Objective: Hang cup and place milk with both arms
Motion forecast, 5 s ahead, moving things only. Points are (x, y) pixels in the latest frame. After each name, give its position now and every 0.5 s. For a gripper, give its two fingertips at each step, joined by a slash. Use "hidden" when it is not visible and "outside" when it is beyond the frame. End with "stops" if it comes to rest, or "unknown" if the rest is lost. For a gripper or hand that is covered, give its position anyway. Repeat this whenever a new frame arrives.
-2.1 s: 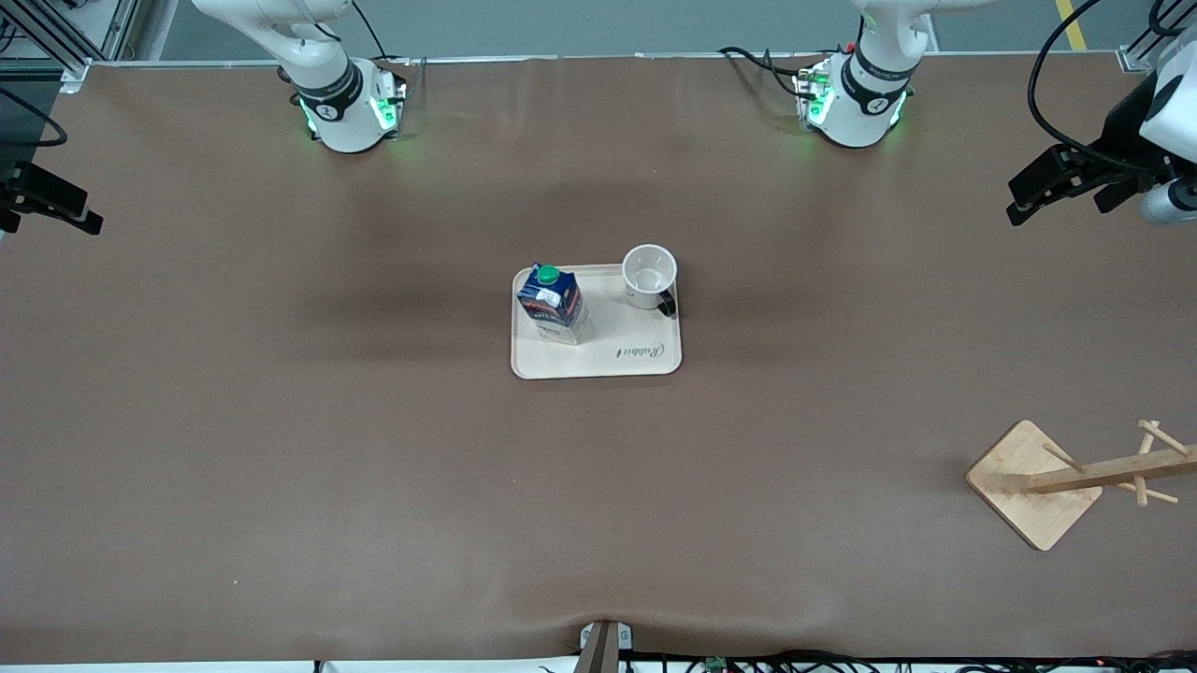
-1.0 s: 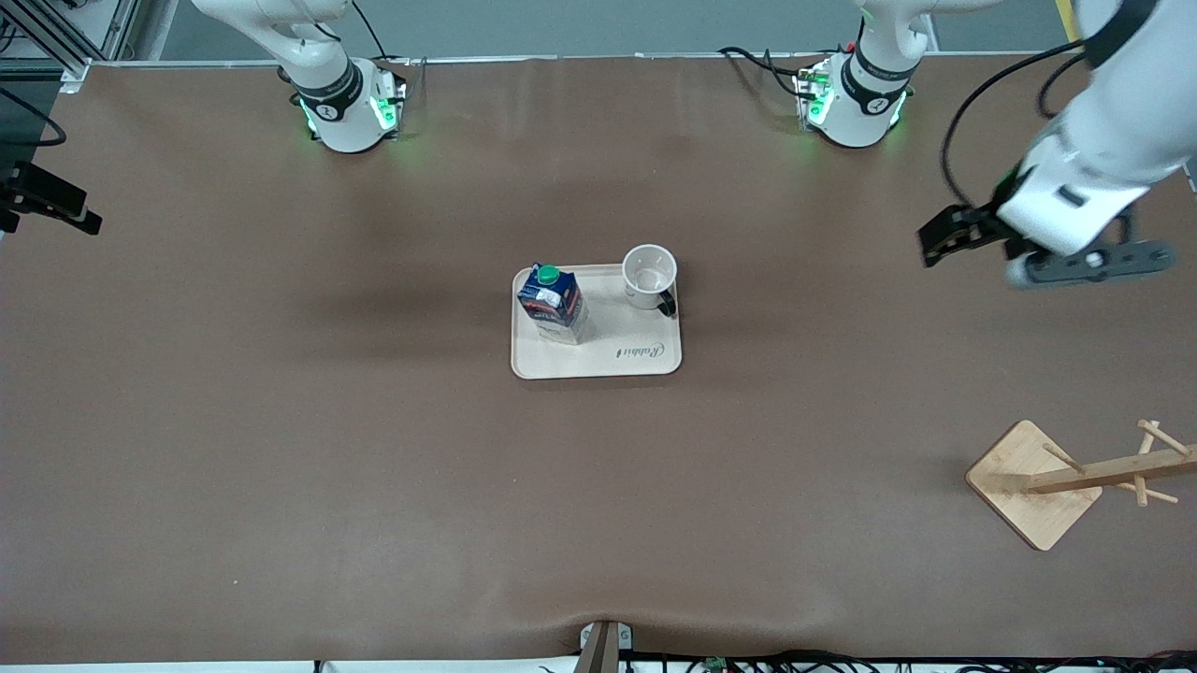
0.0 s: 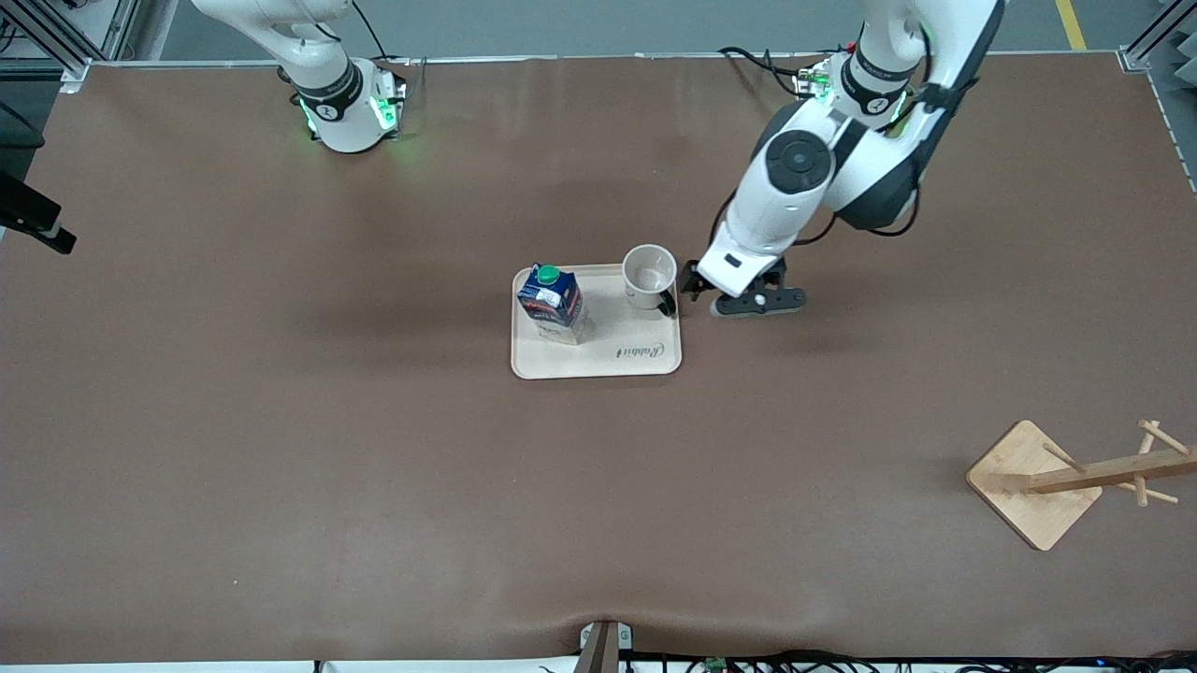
white smiley mug: (649, 279) (649, 279) (657, 282) (676, 291) (697, 300) (845, 346) (979, 361) (1066, 363) (1099, 372) (1117, 383) (1136, 383)
robot's left gripper: (694, 294)/(747, 289) (650, 269)/(697, 257) (649, 258)/(676, 249) (672, 268)/(675, 267) (726, 282)/(730, 281) (879, 333)/(883, 332) (1010, 350)/(1015, 349) (1101, 355)/(1107, 355) (1138, 367)/(1143, 367) (1153, 380)/(1159, 380) (1181, 378)/(1186, 379)
robot's right gripper: outside/(68, 247) (6, 259)/(86, 260) (9, 261)/(89, 262) (16, 265)/(95, 266) (35, 277)/(111, 278) (100, 305)/(167, 305) (223, 290)/(284, 296) (429, 280)/(489, 291) (503, 288)/(556, 304) (511, 282)/(562, 299) (528, 286)/(566, 300)

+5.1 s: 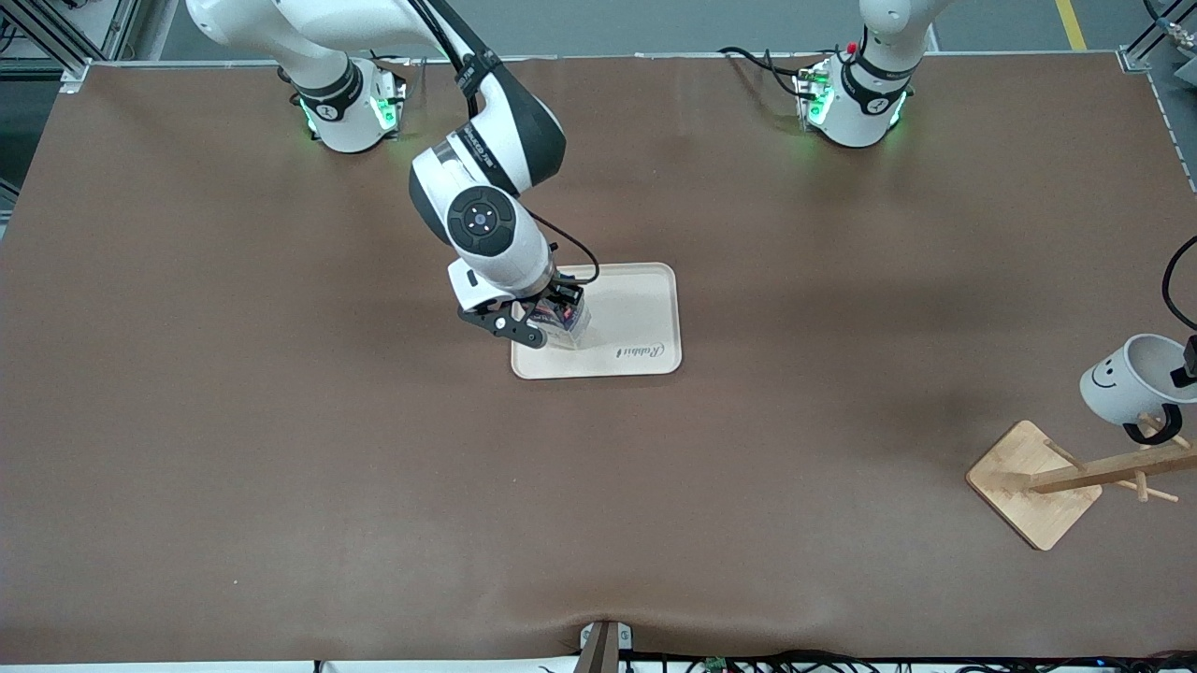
white smiley mug: (1141, 383) (1119, 434) (1115, 455) (1120, 428) (1116, 436) stops
blue milk carton: (556, 308) (464, 301) (284, 311) (212, 312) (225, 314) (239, 322) stops
robot's left gripper: (1178, 381)/(1183, 381) (1149, 386)/(1191, 388) (1099, 359)/(1165, 357) (1040, 334)/(1106, 321) (1057, 331)/(1127, 323) (1057, 296)/(1136, 286) (1062, 249)/(1145, 238) (1060, 224)/(1145, 212) (1055, 219)/(1138, 207) stops
robot's right gripper: (529, 288)/(565, 302) (442, 282)/(478, 303) (224, 294)/(264, 311) (151, 302)/(188, 313) (169, 305)/(202, 312) (187, 311)/(219, 318) (188, 310)/(221, 316) (176, 303)/(224, 312) (174, 301)/(223, 310) (138, 287)/(198, 292) (74, 332)/(147, 336)

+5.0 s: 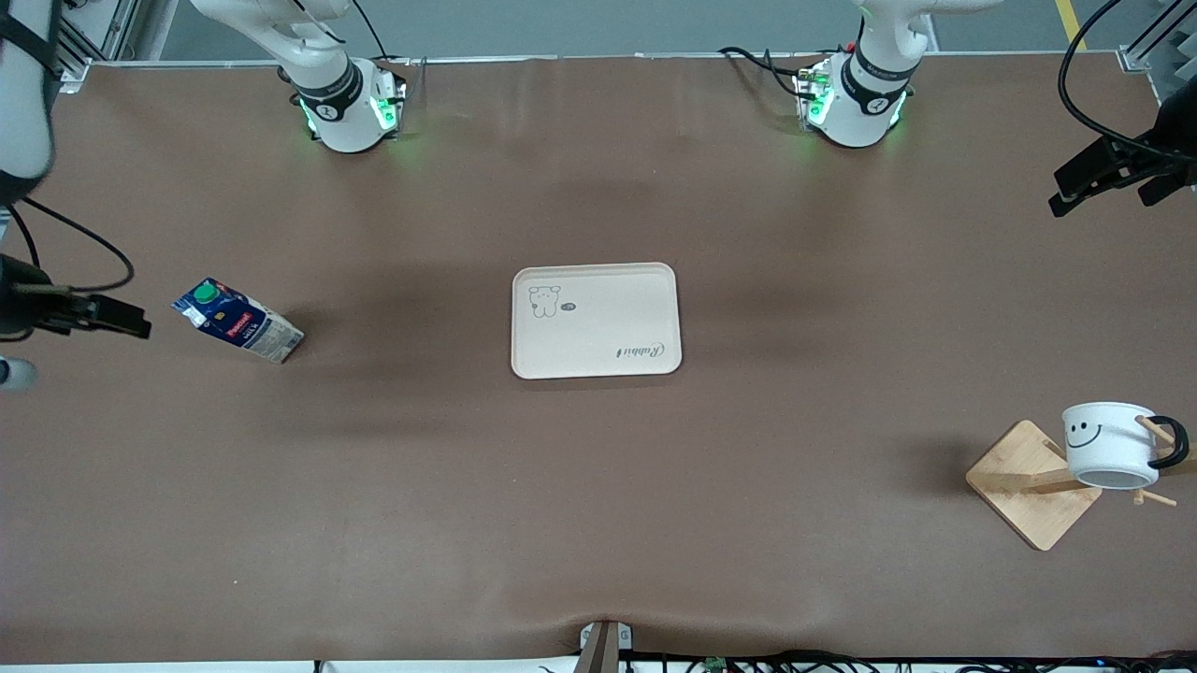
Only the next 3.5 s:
robot's left gripper: (1056, 210)/(1138, 200) (1037, 207)/(1118, 198) (1011, 201)/(1093, 195) stops
robot's right gripper: (72, 329)/(145, 332) (42, 381)/(122, 386) outside/(78, 381) outside/(86, 313) outside/(80, 202) (27, 201)/(106, 209) (14, 202)/(94, 213) (16, 205)/(95, 216)

